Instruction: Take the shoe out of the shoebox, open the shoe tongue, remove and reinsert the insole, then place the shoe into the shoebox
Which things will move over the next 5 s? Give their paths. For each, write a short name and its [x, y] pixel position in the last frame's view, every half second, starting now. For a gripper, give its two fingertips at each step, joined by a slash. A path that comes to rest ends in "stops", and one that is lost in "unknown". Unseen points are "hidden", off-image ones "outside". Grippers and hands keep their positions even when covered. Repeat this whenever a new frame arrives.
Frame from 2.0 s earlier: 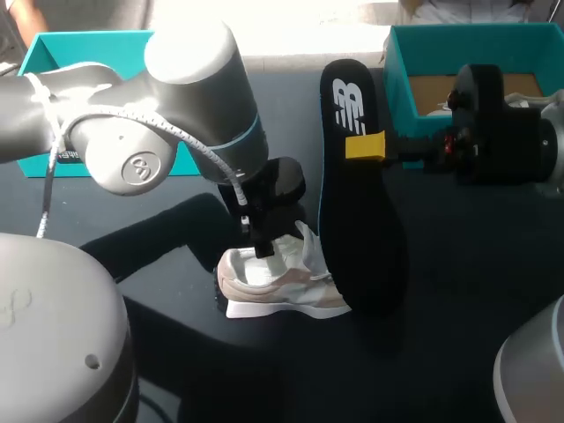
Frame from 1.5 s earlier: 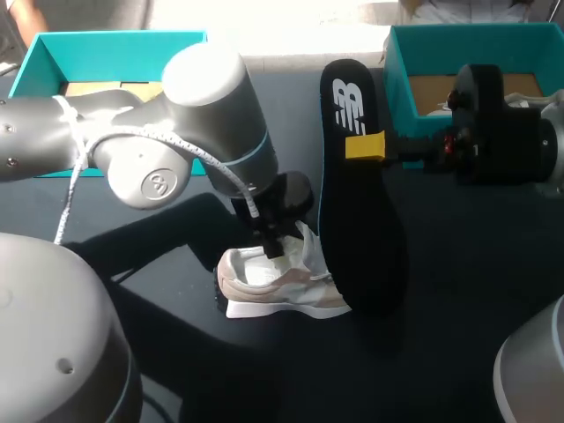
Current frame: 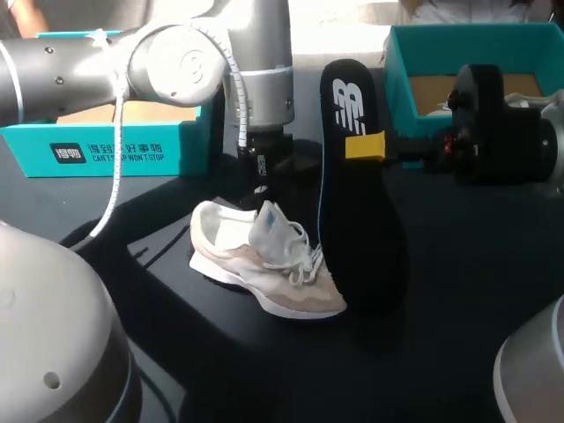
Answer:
white and beige sneaker: [267, 265] [261, 265] [281, 256] [295, 255] [297, 271] [295, 286] stops
black and blue insole: [360, 192] [360, 192] [360, 192] [360, 192] [360, 192] [360, 192] [360, 192] [361, 188] [374, 176] [390, 168] [382, 164]
robot's left gripper: [273, 247]/[272, 248] [266, 252]/[264, 252] [287, 245]/[285, 245] [313, 245]/[311, 245] [310, 264]/[308, 264] [308, 279]/[304, 278] [332, 251]/[297, 246] [330, 179]/[282, 180] [311, 146]/[257, 152] [280, 137]/[226, 140] [274, 131]/[225, 145]
robot's right gripper: [343, 154]/[343, 154] [343, 154]/[343, 154] [343, 154]/[343, 154] [343, 154]/[343, 154] [343, 154]/[343, 154] [343, 154]/[343, 154] [343, 154]/[343, 154] [343, 154]/[343, 154] [360, 130]/[360, 130] [383, 127]/[383, 128] [380, 124]/[380, 125]

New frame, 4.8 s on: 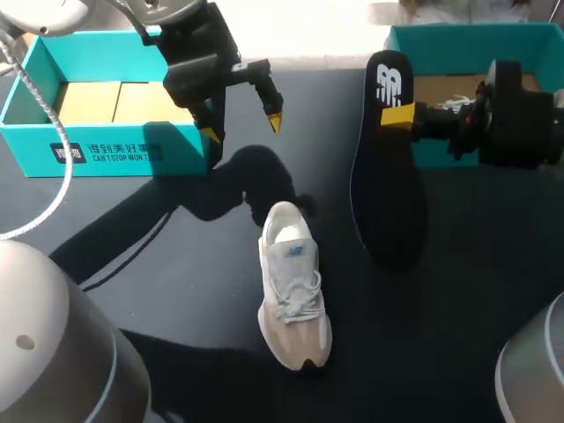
black and blue insole: [389, 165] [372, 162] [355, 159] [333, 160] [303, 164] [284, 163] [278, 167] [246, 166] [227, 165] [226, 165] [223, 170]
robot's left gripper: [275, 132]/[225, 142] [282, 131]/[237, 152] [269, 130]/[240, 164] [265, 125]/[255, 166] [274, 136]/[273, 176] [289, 152]/[290, 173] [291, 166]/[291, 169] [257, 166]/[258, 168] [240, 164]/[240, 167] [244, 160]/[245, 164] [235, 172]/[235, 176]
robot's right gripper: [380, 123]/[380, 124] [378, 112]/[378, 113] [353, 106]/[353, 107] [333, 124]/[333, 125] [300, 125]/[300, 127] [282, 125]/[282, 127] [280, 129]/[280, 140] [300, 124]/[306, 162] [355, 126]/[356, 164] [365, 127]/[365, 165] [365, 127]/[365, 165]

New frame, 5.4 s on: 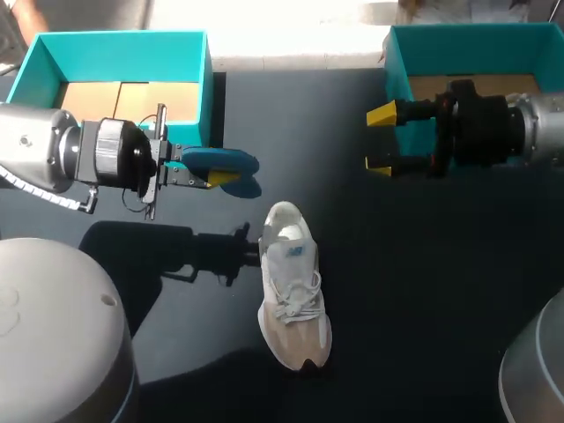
black and blue insole: [226, 168] [227, 162] [229, 168] [231, 174] [239, 185] [250, 198] [260, 202] stops
robot's left gripper: [238, 172]/[238, 176] [239, 169]/[239, 173] [249, 161]/[248, 163] [243, 160]/[243, 159] [245, 172]/[245, 170] [260, 179]/[260, 177] [272, 184]/[272, 182] stops
robot's right gripper: [365, 127]/[365, 165] [366, 127]/[365, 165] [365, 127]/[365, 165] [366, 126]/[365, 165] [365, 126]/[365, 165] [340, 141]/[353, 172] [318, 148]/[351, 174] [285, 158]/[330, 177] [240, 165]/[296, 169] [243, 165]/[304, 161] [235, 165]/[295, 160]

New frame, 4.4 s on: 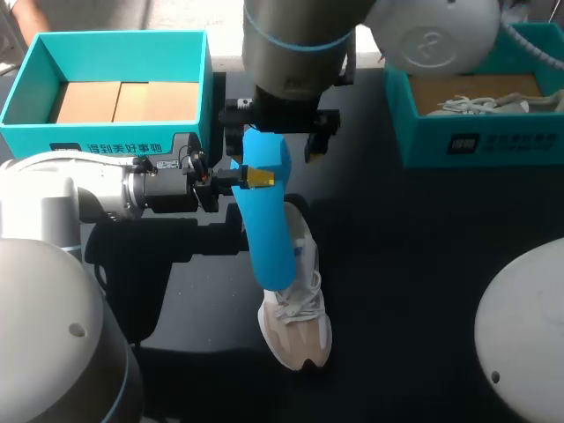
black and blue insole: [264, 204] [264, 204] [264, 204] [264, 204] [264, 204] [264, 204] [264, 204] [264, 204] [264, 196] [246, 146] [243, 134]
robot's left gripper: [274, 184]/[273, 182] [274, 184]/[273, 182] [274, 184]/[273, 182] [274, 184]/[273, 182] [274, 184]/[273, 182] [273, 184]/[273, 182] [273, 184]/[273, 182] [273, 184]/[273, 182] [273, 180]/[273, 178] [256, 142]/[255, 142] [255, 141]/[255, 142]
robot's right gripper: [242, 164]/[302, 162] [235, 164]/[296, 158] [237, 166]/[297, 162] [256, 155]/[313, 157] [290, 148]/[341, 161] [307, 150]/[344, 170] [324, 168]/[345, 187] [327, 167]/[337, 189] stops

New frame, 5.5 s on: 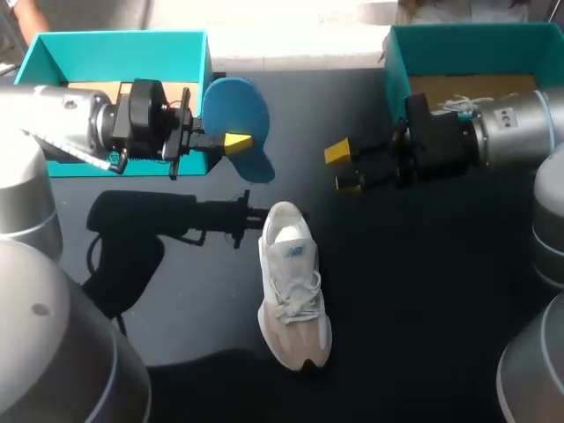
black and blue insole: [238, 126] [238, 140] [243, 155] [246, 157] [258, 159] [279, 160] [290, 160] [294, 155] [302, 143] [306, 124] [307, 129]
robot's left gripper: [252, 138]/[252, 142] [247, 146]/[247, 150] [256, 159]/[255, 162] [257, 165]/[256, 168] [267, 168]/[267, 170] [292, 165]/[292, 167] [303, 163]/[303, 165] [303, 162]/[303, 171] [277, 149]/[272, 191] [233, 183]/[228, 232] [236, 183]/[230, 234]
robot's right gripper: [325, 163]/[335, 186] [325, 163]/[335, 186] [324, 163]/[335, 186] [324, 163]/[335, 186] [315, 172]/[322, 196] [291, 181]/[294, 193] [283, 183]/[285, 192] [284, 187]/[284, 188] [293, 173]/[293, 174] [292, 168]/[292, 168] [293, 169]/[293, 168]

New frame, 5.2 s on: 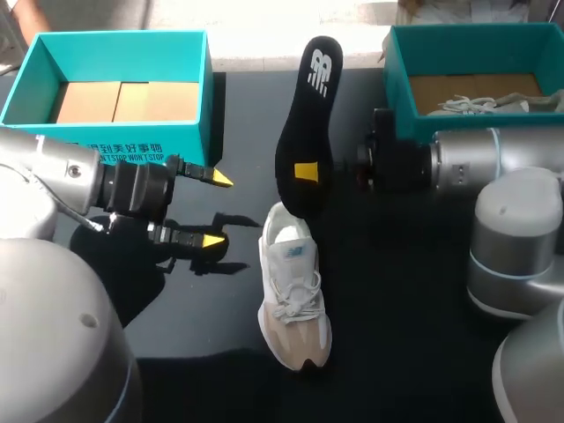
black and blue insole: [308, 131] [299, 142] [293, 151] [290, 157] [289, 159] [289, 159] [288, 160] [286, 164] [283, 168] [282, 181] [286, 195]
robot's left gripper: [231, 191]/[224, 240] [234, 210]/[221, 256] [243, 215]/[227, 259] [246, 216]/[229, 260] [246, 216]/[230, 260] [245, 216]/[229, 260] [256, 218]/[242, 260] [264, 221]/[254, 262] stops
robot's right gripper: [295, 174]/[295, 173] [289, 186]/[289, 185] [283, 191]/[283, 191] [281, 197]/[281, 196] [281, 200]/[281, 199] [281, 200]/[281, 199] [281, 200]/[281, 199] [278, 203]/[278, 202] [272, 205]/[272, 204] [274, 218]/[274, 218] [282, 236]/[282, 235]

